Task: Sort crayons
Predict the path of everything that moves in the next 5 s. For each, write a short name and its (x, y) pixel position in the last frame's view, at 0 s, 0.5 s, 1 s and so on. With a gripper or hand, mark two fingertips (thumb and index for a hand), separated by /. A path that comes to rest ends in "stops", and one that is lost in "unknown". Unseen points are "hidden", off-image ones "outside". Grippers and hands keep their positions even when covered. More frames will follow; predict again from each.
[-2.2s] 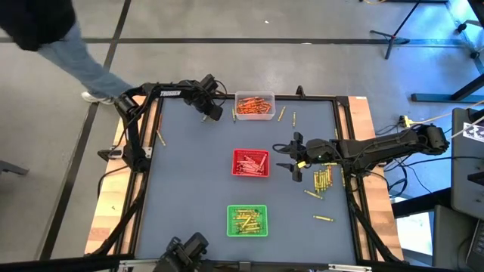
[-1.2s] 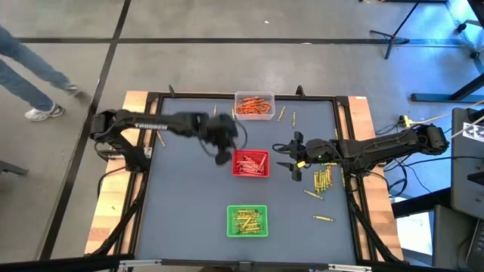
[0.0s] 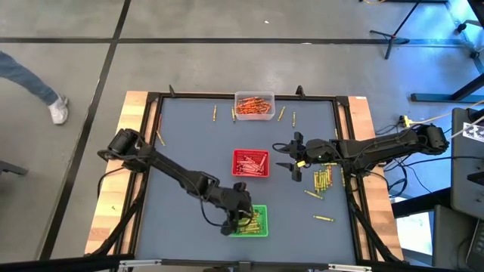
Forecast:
yellow crayon: (215, 113) (215, 113) hidden (215, 113) (215, 113) (215, 113) (214, 114) (213, 114) (235, 122) (244, 168) (248, 201)
robot's left gripper: (252, 215)/(251, 218) (249, 188)/(249, 194) (233, 122)/(236, 127) (219, 98)/(223, 101) (215, 105)/(218, 107) (215, 110)/(219, 111) (214, 114)/(218, 115) (215, 114)/(215, 115) (225, 123)/(226, 124) (239, 167)/(239, 168) (245, 202)/(244, 203)

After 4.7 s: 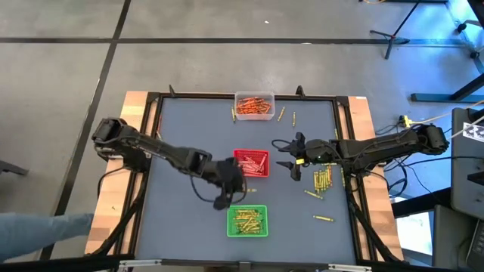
yellow crayon: (248, 190) (249, 211) stops
robot's left gripper: (244, 189)/(243, 190) (245, 208)/(244, 209) (245, 205)/(244, 211) (237, 148)/(238, 153) (222, 116)/(224, 120) (223, 106)/(225, 110) (234, 102)/(236, 106) (233, 102)/(236, 104) (228, 102)/(232, 105) (229, 107)/(233, 110) (232, 111)/(235, 115)

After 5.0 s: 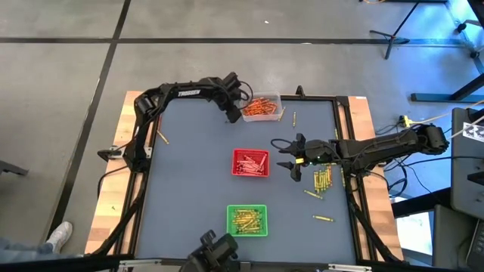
yellow crayon: (231, 118) hidden hidden hidden (240, 164) (243, 213) (244, 217) stops
robot's left gripper: (232, 110)/(235, 114) (228, 116)/(230, 120) (229, 119)/(229, 120) (231, 121)/(231, 121) (239, 161)/(239, 161) (244, 203)/(244, 204) (242, 210)/(242, 211) (244, 203)/(243, 210) (234, 142)/(236, 148) (224, 111)/(227, 116) (229, 106)/(231, 110)

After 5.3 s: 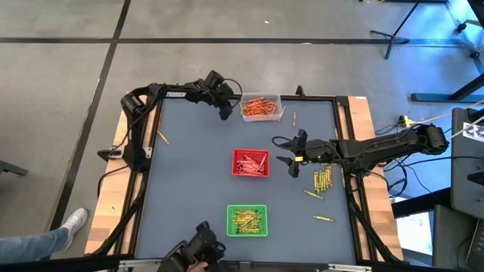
yellow crayon: (240, 108) (240, 108) (240, 108) (228, 113) (215, 119) hidden hidden hidden hidden hidden hidden
yellow crayon: (281, 113) (286, 114) (290, 116) stops
operator's hand: (196, 266)/(207, 264) (202, 262)/(215, 260) (207, 258)/(223, 255) (190, 255)/(216, 260) outside outside outside outside outside outside outside
robot's left gripper: (232, 104)/(234, 108) (240, 103)/(242, 107) (247, 100)/(248, 104) (240, 103)/(242, 107) (229, 104)/(231, 108) (199, 122)/(198, 128) (195, 130)/(193, 135) (196, 135)/(196, 136) (210, 142)/(210, 142) (233, 182)/(233, 183) (247, 224)/(247, 225)
robot's right gripper: (276, 157)/(280, 146) (277, 157)/(280, 146) (276, 157)/(280, 146) (276, 157)/(279, 146) (277, 157)/(280, 146) (276, 159)/(279, 148) (276, 160)/(279, 148) (276, 159)/(278, 147) (276, 159)/(278, 148) (276, 163)/(277, 151) (279, 189)/(278, 176)

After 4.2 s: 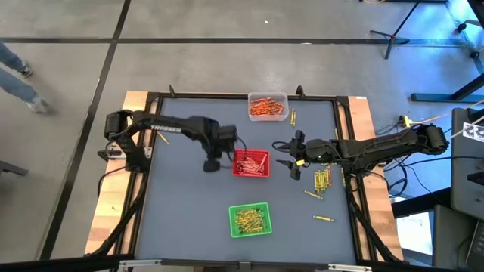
yellow crayon: hidden hidden (319, 160) hidden hidden (319, 160) (319, 160) (319, 160) (316, 158) (297, 161) (272, 185)
robot's left gripper: (219, 155)/(219, 156) (240, 202)/(239, 203) (250, 225)/(249, 225) (256, 214)/(255, 220) (244, 209)/(242, 215) (233, 190)/(232, 196) (227, 185)/(226, 191) stops
robot's right gripper: (276, 160)/(278, 149) (276, 171)/(276, 159) (283, 197)/(281, 184) (294, 201)/(293, 188) (311, 167)/(315, 156) (314, 158)/(316, 147) (312, 161)/(313, 154) (315, 163)/(315, 156) (314, 160)/(314, 159) (291, 156)/(291, 155) (270, 180)/(270, 180)

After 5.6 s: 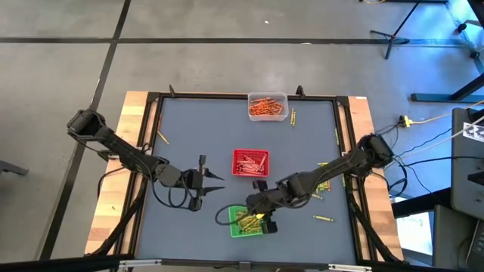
robot's right gripper: (251, 213)/(251, 212) (254, 216)/(253, 207) (288, 177)/(290, 168) (314, 170)/(316, 163) (310, 188)/(315, 182) (311, 185)/(316, 180) (307, 185)/(312, 180) (309, 183)/(315, 178) (306, 183)/(309, 180) stops

